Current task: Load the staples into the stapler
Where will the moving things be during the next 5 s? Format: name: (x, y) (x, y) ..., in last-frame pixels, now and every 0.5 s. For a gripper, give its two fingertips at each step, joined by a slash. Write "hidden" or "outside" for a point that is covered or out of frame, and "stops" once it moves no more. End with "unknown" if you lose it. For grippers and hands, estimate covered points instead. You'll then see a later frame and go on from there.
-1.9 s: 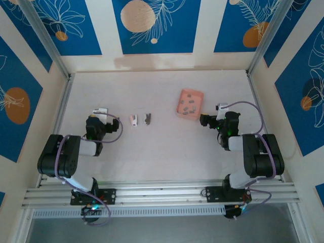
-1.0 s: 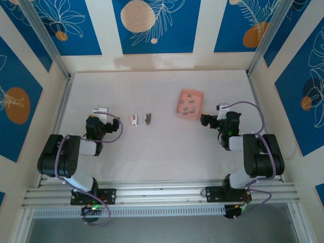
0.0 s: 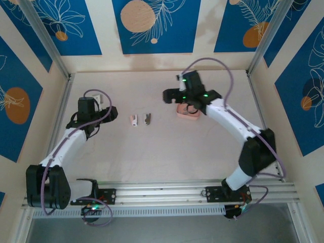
gray stapler: (147, 119) (147, 119) (147, 119) (148, 118) (151, 116) (148, 116) (147, 117) (144, 118) (142, 123) (142, 128) (142, 131)
robot's left gripper: (105, 113)/(115, 111) (107, 121)/(116, 117) (109, 124)/(117, 120) (114, 123)/(121, 120) (130, 115)/(136, 113) (141, 120)/(145, 119) (142, 118)/(144, 118) (140, 116)/(142, 117) (139, 124)/(141, 127) (141, 127)/(142, 130) (140, 130)/(141, 134)
robot's right gripper: (167, 95)/(184, 93) (144, 113)/(156, 111) (143, 121)/(150, 119) (147, 122)/(151, 121) (148, 124)/(151, 121) (141, 123)/(144, 119) (142, 122)/(144, 118) (150, 117)/(155, 111) (153, 118)/(158, 117) (145, 125)/(150, 123) (148, 128)/(153, 127)

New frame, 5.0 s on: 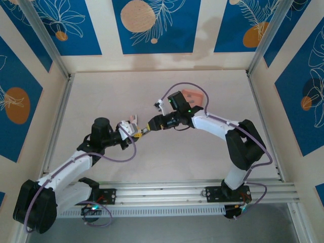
gray stapler: (142, 131) (141, 131) (145, 132) (145, 132) (145, 131) (162, 127) (171, 133) stops
robot's left gripper: (140, 130)/(141, 134) (140, 128)/(142, 132) (144, 129)/(145, 132) (145, 130)/(146, 133) (145, 128)/(146, 133) (129, 113)/(140, 122) (120, 118)/(132, 120) (120, 120)/(132, 121) (121, 117)/(134, 116) (124, 121)/(136, 120) (128, 118)/(138, 117)
robot's right gripper: (148, 128)/(153, 127) (155, 131)/(162, 129) (154, 135)/(155, 123) (146, 138)/(145, 126) (145, 135)/(144, 131) (160, 131)/(163, 129) (172, 132)/(176, 132) (169, 132)/(177, 132) (168, 123)/(179, 123) (166, 125)/(178, 125) (165, 126)/(177, 126)

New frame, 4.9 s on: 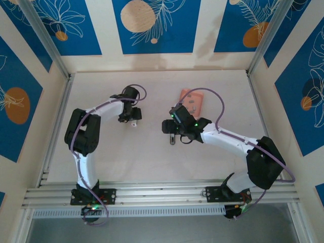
pink and white stapler: (134, 120) (134, 121) (135, 120) (141, 126) (144, 130) (145, 130) (145, 130) (146, 130) (150, 131) (153, 133) (168, 139)
robot's left gripper: (127, 119)/(138, 118) (132, 119)/(136, 118) (133, 117)/(137, 117) (142, 126)/(144, 130) (145, 129)/(146, 134) (146, 129)/(147, 134) (145, 128)/(147, 134) (144, 124)/(149, 137) (148, 130)/(150, 140) (151, 133)/(152, 140) (152, 135)/(152, 136)
robot's right gripper: (165, 126)/(177, 126) (166, 126)/(177, 125) (166, 121)/(176, 122) (160, 117)/(167, 118) (147, 130)/(153, 130) (145, 132)/(150, 133) (143, 131)/(145, 132) (154, 128)/(155, 128) (156, 134)/(156, 132) (155, 135)/(154, 132) (159, 136)/(159, 127)

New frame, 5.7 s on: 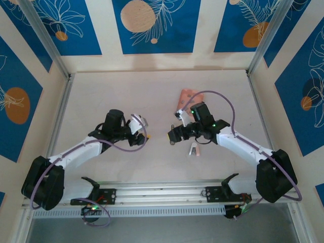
pink and white stapler: (194, 149) (194, 149) (194, 149) (194, 148) (194, 147) (188, 139) (170, 122) (165, 121) stops
robot's left gripper: (146, 128)/(150, 136) (147, 126)/(151, 134) (147, 126)/(151, 133) (147, 126)/(151, 133) (147, 126)/(151, 134) (147, 126)/(151, 134) (157, 126)/(162, 138) (160, 122)/(165, 133) (161, 120)/(166, 129) (155, 118)/(162, 127) (141, 108)/(152, 117)
robot's right gripper: (168, 135)/(175, 131) (187, 147)/(199, 150) (187, 150)/(199, 152) (189, 150)/(200, 151) (191, 148)/(198, 148) (188, 138)/(192, 139) (170, 124)/(172, 125) (166, 125)/(167, 125) (165, 125)/(166, 125) (167, 126)/(168, 126) (167, 133)/(168, 133)

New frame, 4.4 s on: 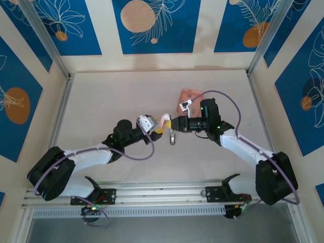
pink and white stapler: (165, 121) (165, 124) (167, 117) (166, 110) (161, 106) (156, 103) (153, 104) (151, 108) (146, 115) (149, 127) (158, 133)
robot's left gripper: (157, 119)/(163, 128) (142, 110)/(153, 118) (139, 109)/(151, 116) (141, 108)/(151, 108) (144, 102)/(149, 100) (146, 99)/(149, 97) (147, 96)/(150, 94) (147, 94)/(147, 94) (139, 101)/(142, 100) (146, 122)/(149, 122) (159, 123)/(163, 124)
robot's right gripper: (166, 125)/(168, 126) (167, 131)/(168, 132) (169, 127)/(170, 128) (167, 116)/(168, 118) (160, 112)/(160, 114) (156, 111)/(156, 113) (152, 113)/(152, 114) (153, 112)/(152, 114) (169, 113)/(173, 117) (175, 123)/(181, 128) (177, 124)/(184, 129)

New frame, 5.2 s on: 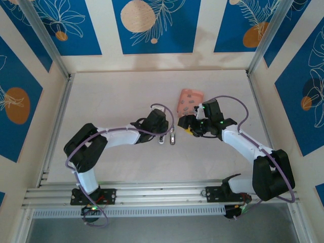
robot's left gripper: (162, 124)/(166, 124) (160, 126)/(163, 126) (160, 126)/(163, 127) (160, 126)/(163, 126) (158, 128)/(163, 128) (157, 126)/(166, 126) (156, 139)/(163, 138) (156, 143)/(162, 143) (154, 139)/(162, 138) (141, 129)/(151, 128) (140, 128)/(150, 127)
robot's right gripper: (178, 124)/(185, 129) (180, 126)/(187, 131) (180, 126)/(187, 130) (180, 126)/(187, 130) (180, 126)/(187, 130) (181, 125)/(188, 130) (182, 126)/(188, 131) (182, 126)/(189, 131) (184, 126)/(191, 131) (193, 115)/(201, 119) (195, 113)/(203, 116)

